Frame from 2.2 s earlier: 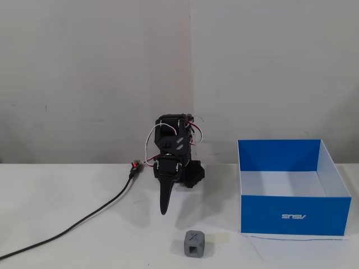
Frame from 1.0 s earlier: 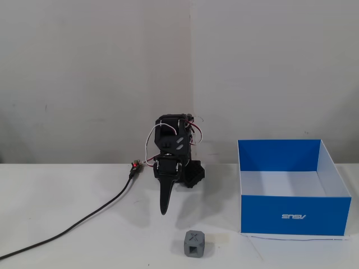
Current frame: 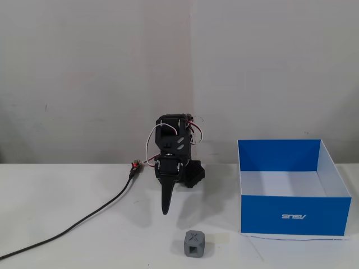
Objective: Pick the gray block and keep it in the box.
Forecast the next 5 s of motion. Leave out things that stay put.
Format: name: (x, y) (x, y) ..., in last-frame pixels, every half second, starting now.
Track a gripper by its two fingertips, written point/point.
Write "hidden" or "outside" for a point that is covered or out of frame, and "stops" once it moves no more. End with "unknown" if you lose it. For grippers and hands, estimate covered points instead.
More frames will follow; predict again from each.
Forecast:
gripper: (168, 216)/(168, 216) (166, 215)/(166, 215) (167, 204)/(167, 204) (174, 197)/(174, 197) (185, 197)/(185, 197) (197, 205)/(190, 209) (203, 219)/(193, 230) (206, 229)/(197, 242) (201, 237)/(190, 252) (199, 245)/(188, 261) (203, 249)/(196, 260)

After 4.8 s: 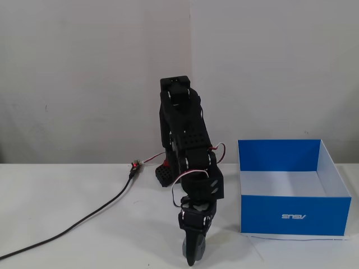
gray block: (194, 247) (197, 237) (222, 198) (265, 149) (284, 155) hidden hidden hidden hidden hidden hidden
gripper: (203, 248)/(193, 264) (203, 248)/(197, 257) (224, 211)/(223, 218) (268, 156)/(277, 157) (281, 161)/(292, 163) (280, 160)/(298, 163) (245, 178)/(250, 180) (177, 195)/(177, 195) (165, 217)/(165, 217) (169, 219)/(169, 219) (167, 216)/(167, 216)

